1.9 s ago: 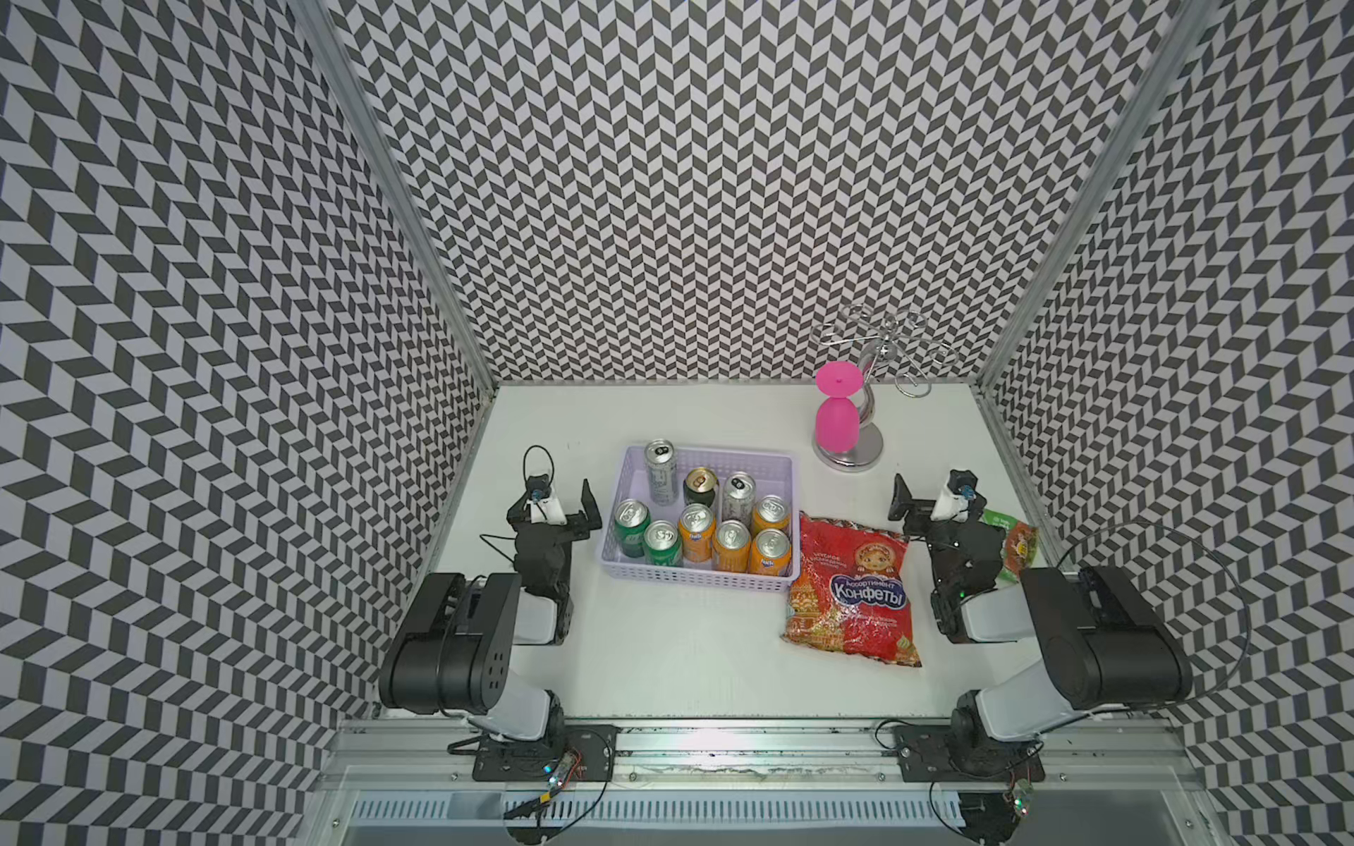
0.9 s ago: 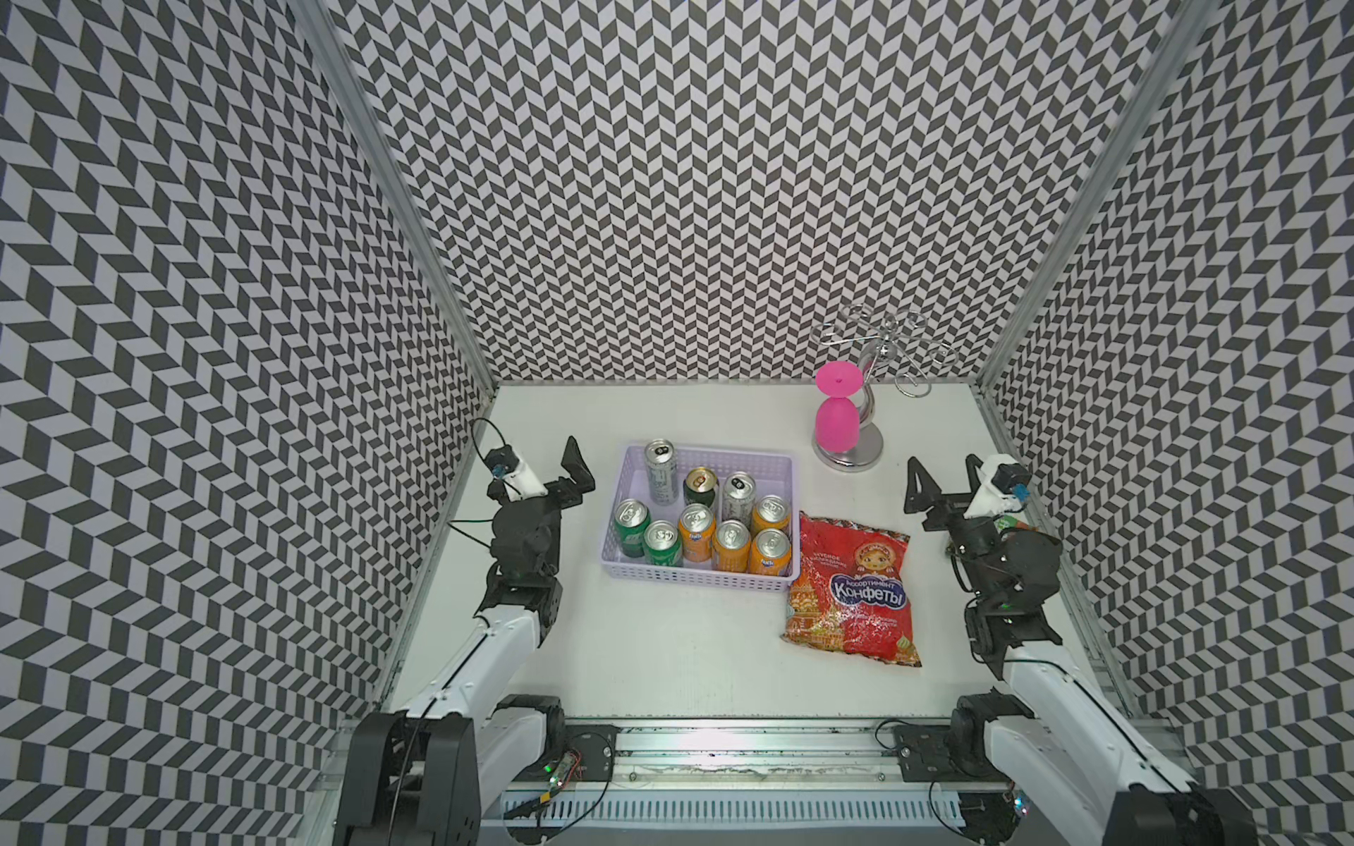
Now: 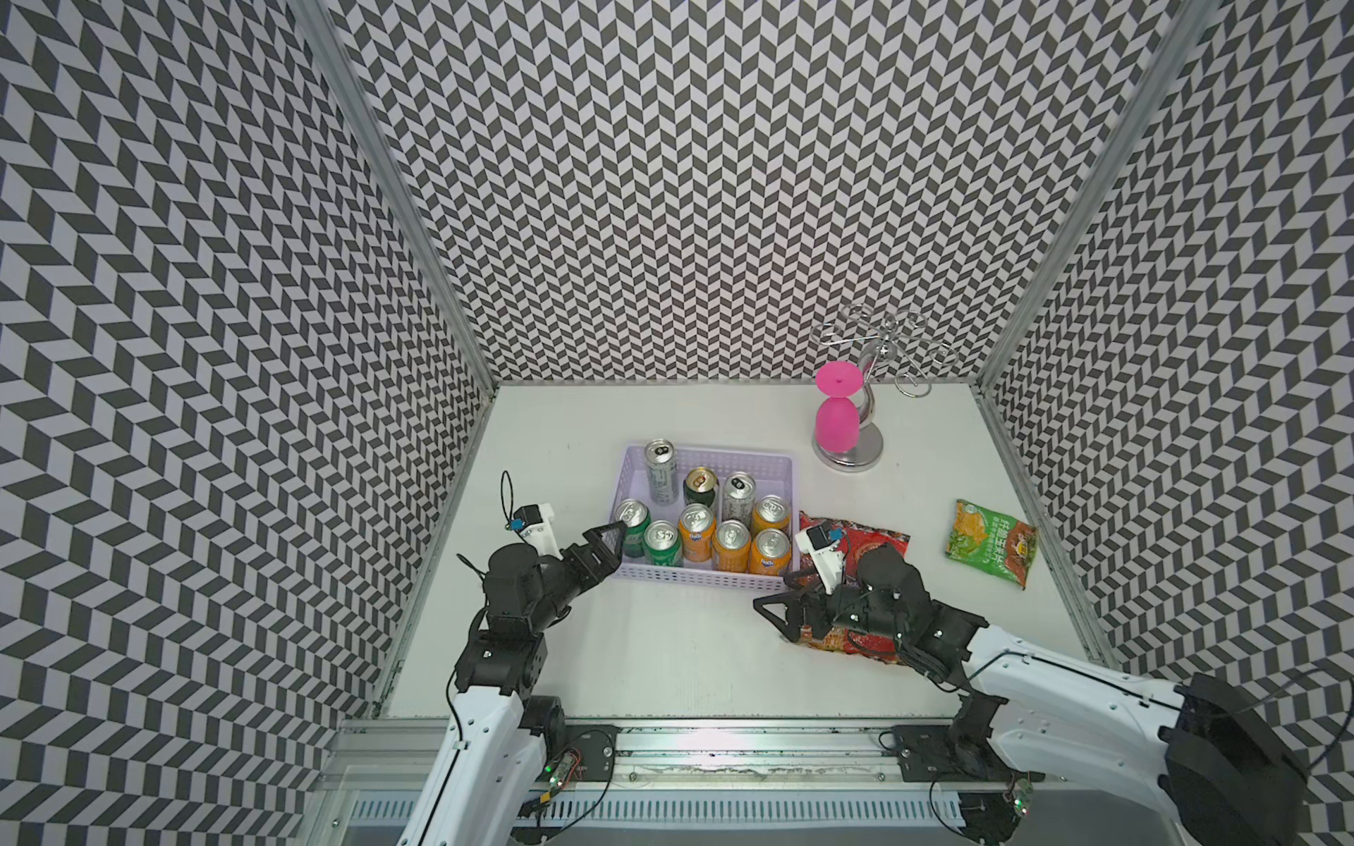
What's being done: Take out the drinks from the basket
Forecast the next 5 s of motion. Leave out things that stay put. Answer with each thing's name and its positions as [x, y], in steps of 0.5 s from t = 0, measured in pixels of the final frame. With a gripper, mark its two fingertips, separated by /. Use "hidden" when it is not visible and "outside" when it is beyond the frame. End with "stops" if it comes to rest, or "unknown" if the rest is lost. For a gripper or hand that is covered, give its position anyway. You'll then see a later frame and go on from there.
purple plastic basket: [700, 516] [700, 516] [700, 514] [700, 495] [702, 482] stops
tall silver can: [660, 470] [660, 470] [658, 470] [654, 457] [655, 445] [656, 442] [656, 442] [656, 442] [656, 442] [656, 442] [652, 427]
tall silver can: [738, 499] [738, 499] [736, 497] [734, 476] [734, 463] stops
dark green and gold can: [700, 491] [700, 491] [700, 489] [697, 471] [696, 459] stops
orange can: [770, 554] [770, 554] [770, 550] [772, 523] [770, 508] stops
robot's left gripper: [592, 546]/[625, 525] [618, 578]/[644, 553] [630, 574]/[654, 549] [637, 560]/[663, 535] [637, 540]/[664, 515] [617, 526]/[652, 506] [602, 448]/[652, 440] [626, 419]/[676, 418] [635, 427]/[674, 429] [642, 426]/[670, 428] [635, 405]/[666, 408]
robot's right gripper: [754, 604]/[783, 581] [758, 607]/[786, 593] [759, 593]/[780, 586] [762, 555]/[782, 552] [758, 540]/[778, 537] [766, 541]/[798, 528] [812, 513]/[863, 495] [823, 520]/[875, 505] stops

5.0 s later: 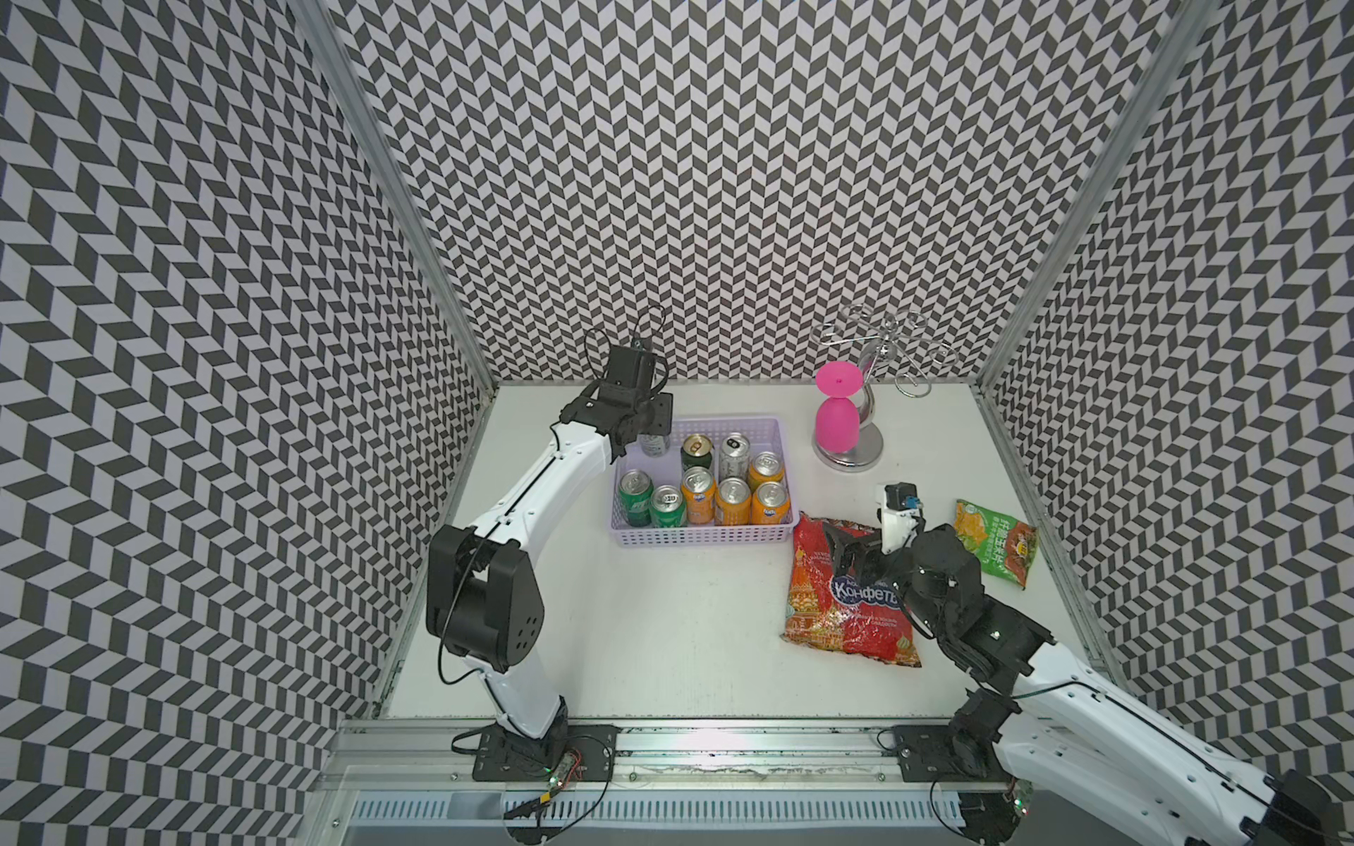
tall silver can: [652, 427] hidden hidden [628, 554] stops
robot's left gripper: [635, 405]/[666, 408] [622, 414]/[658, 417] [614, 507]/[648, 510] [606, 534]/[640, 536] [610, 536]/[643, 538] [611, 534]/[647, 535] [603, 522]/[655, 523] [627, 449]/[680, 453] [688, 424]/[736, 433] [720, 432]/[761, 443] [727, 442]/[758, 451]

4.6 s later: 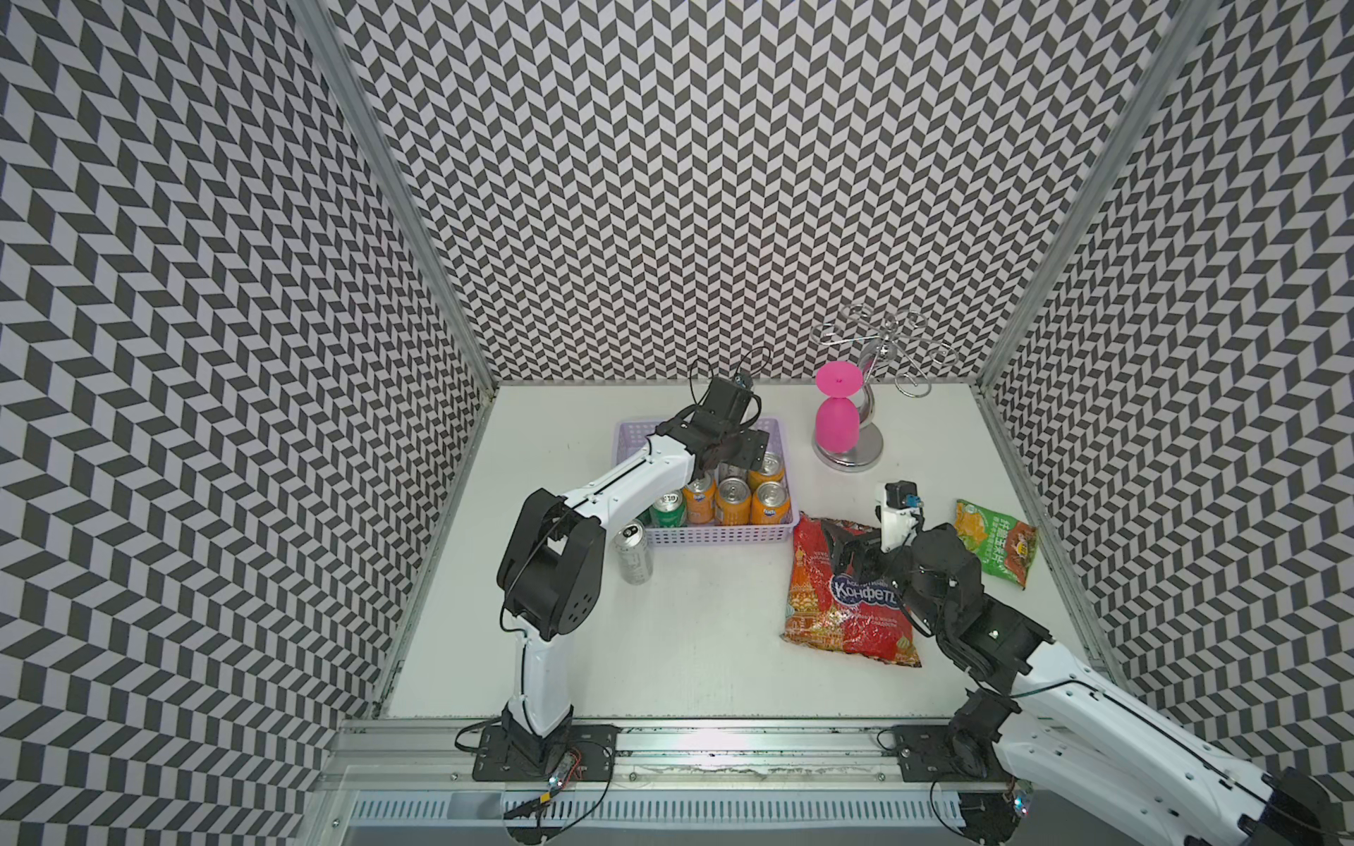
tall silver can: [734, 461] [734, 461] [734, 461] [728, 455] hidden hidden [671, 541] [671, 549] stops
robot's left gripper: [723, 434]/[762, 445] [728, 442]/[755, 450] [726, 444]/[754, 453] [716, 424]/[747, 434] [700, 436]/[734, 447] [664, 483]/[699, 493] [659, 507]/[693, 517] [659, 521]/[692, 531] [660, 526]/[692, 534] [662, 526]/[694, 534] [657, 513]/[699, 522]

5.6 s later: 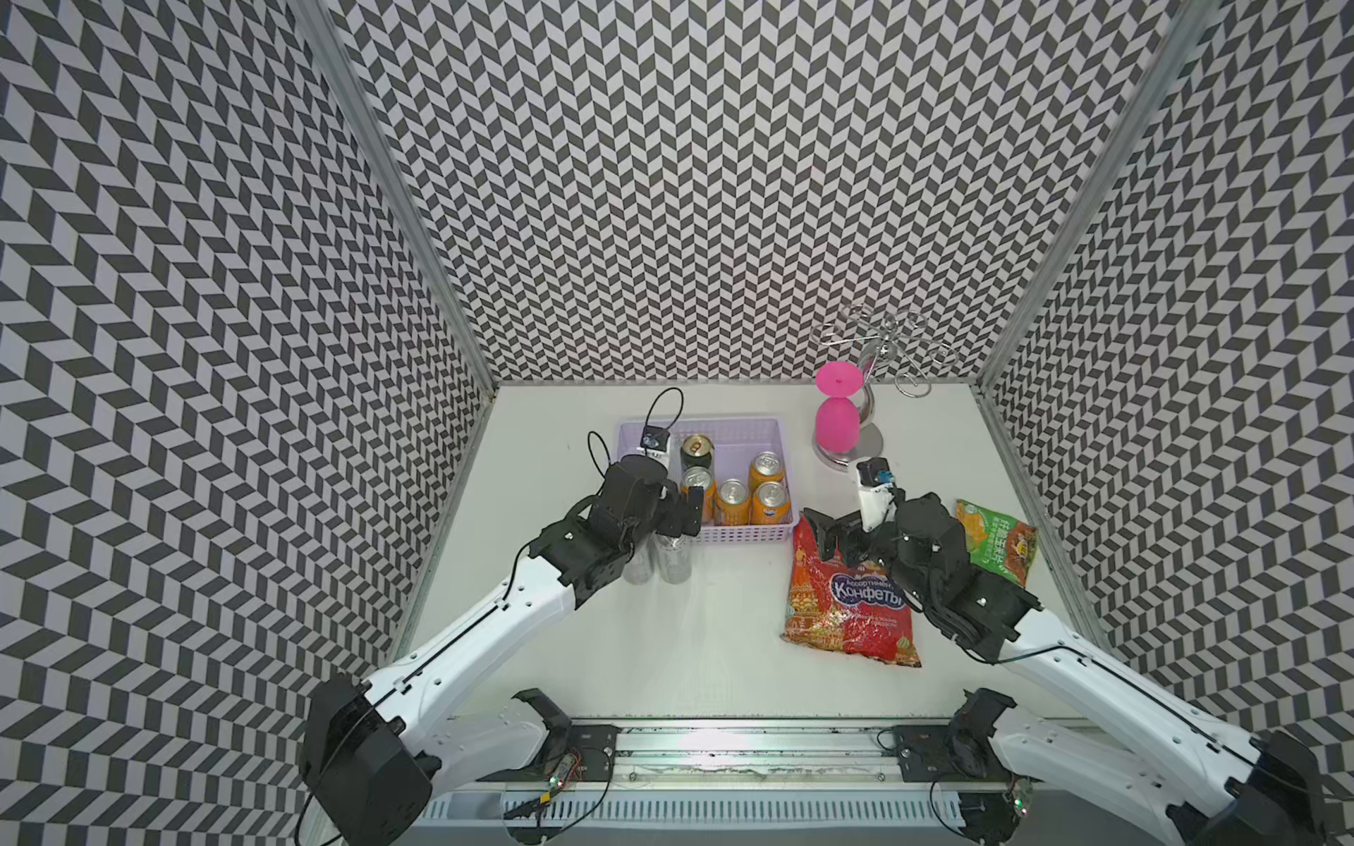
robot's left gripper: [644, 479]/[699, 490] [663, 433]/[715, 444] [676, 431]/[721, 442] [683, 440]/[717, 449] [683, 441]/[715, 449] [681, 434]/[714, 442] [680, 426]/[714, 435] [682, 438]/[714, 447] stops

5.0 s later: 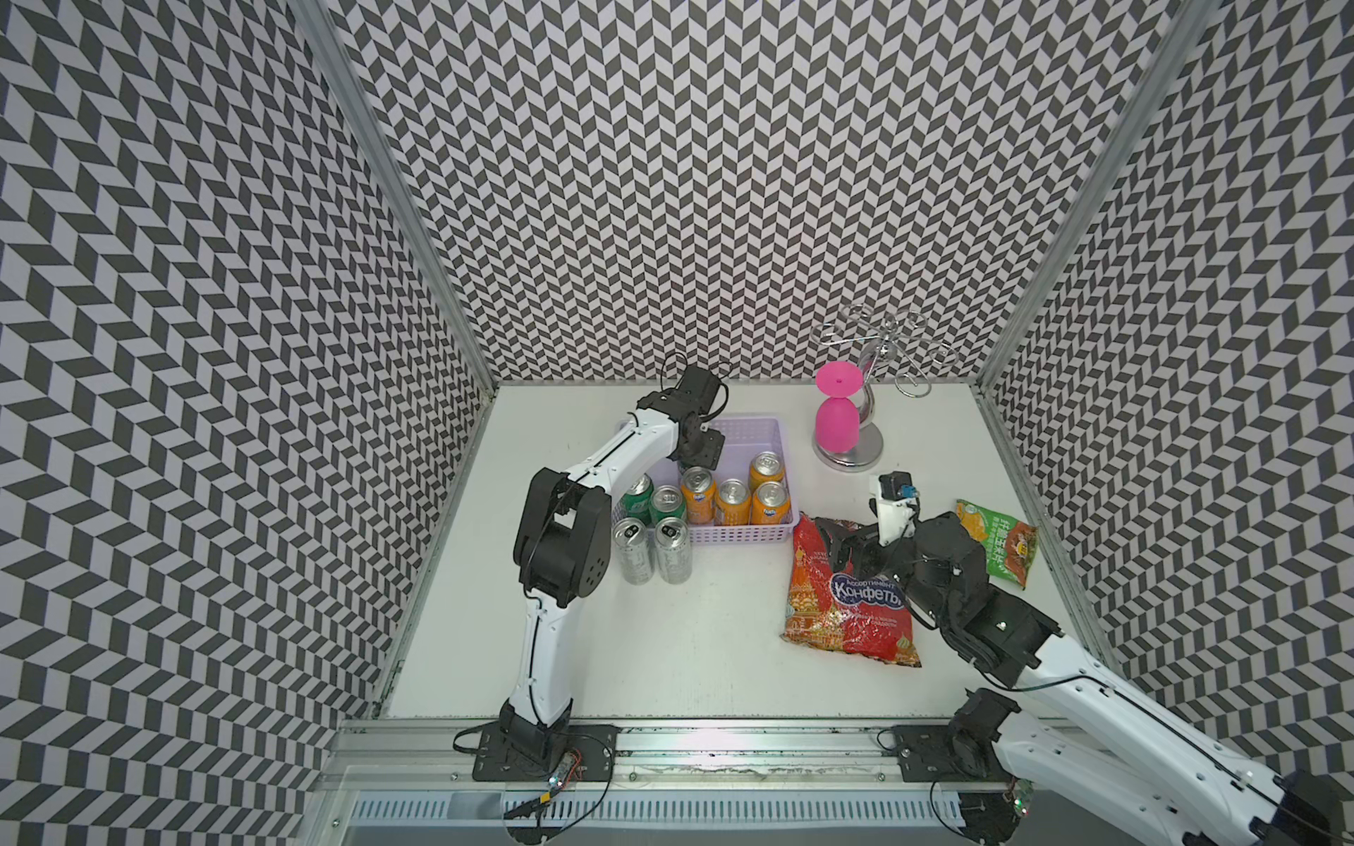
dark green and gold can: [696, 455] [701, 447] hidden hidden [724, 552] stops
robot's left gripper: [681, 447]/[713, 457] [680, 433]/[714, 443] [704, 410]/[742, 424] [719, 470]/[758, 491] [713, 521]/[749, 544] [717, 527]/[752, 549] [716, 537]/[749, 559] [712, 536]/[747, 559] [710, 515]/[754, 540] [665, 466]/[719, 485] [611, 474]/[666, 481]
robot's right gripper: [817, 520]/[869, 503] [819, 519]/[870, 503] [820, 519]/[871, 503] [820, 518]/[871, 503] [829, 512]/[881, 499] [839, 508]/[893, 497] [839, 509]/[893, 498] [839, 509]/[893, 498] [825, 515]/[879, 499] [798, 503]/[849, 482] [766, 507]/[813, 483]

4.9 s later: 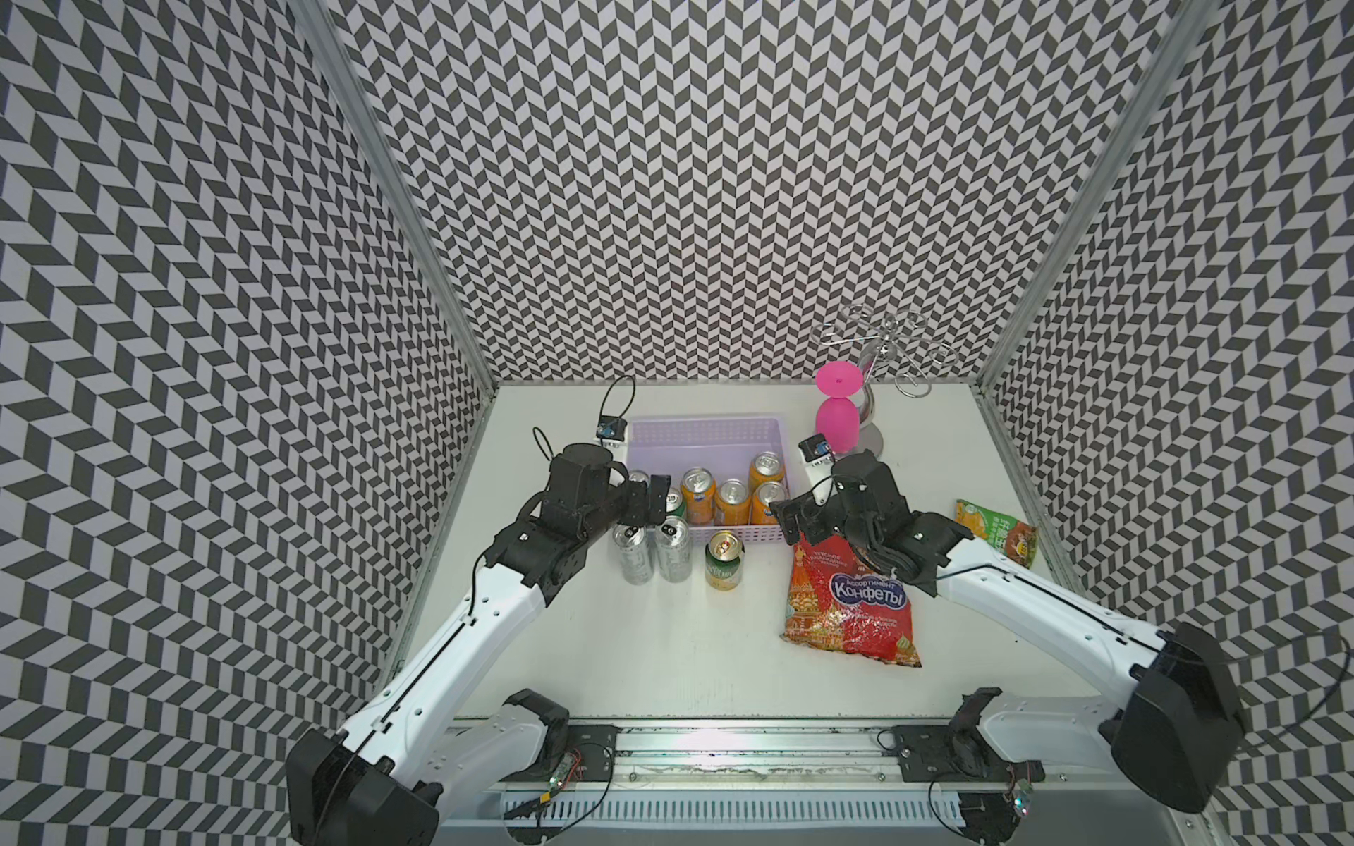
orange can: [770, 505] [770, 505] [770, 505] [770, 505] [772, 501] [773, 504] [777, 532] [777, 552] stops
robot's right gripper: [771, 506]/[818, 482] [752, 520]/[795, 494] [751, 520]/[786, 499] [754, 514]/[784, 498] [760, 509]/[790, 492] [768, 510]/[800, 491] [770, 536]/[801, 514] [769, 563]/[798, 541] [762, 560]/[792, 540] [761, 565]/[793, 544] [757, 555]/[801, 528]

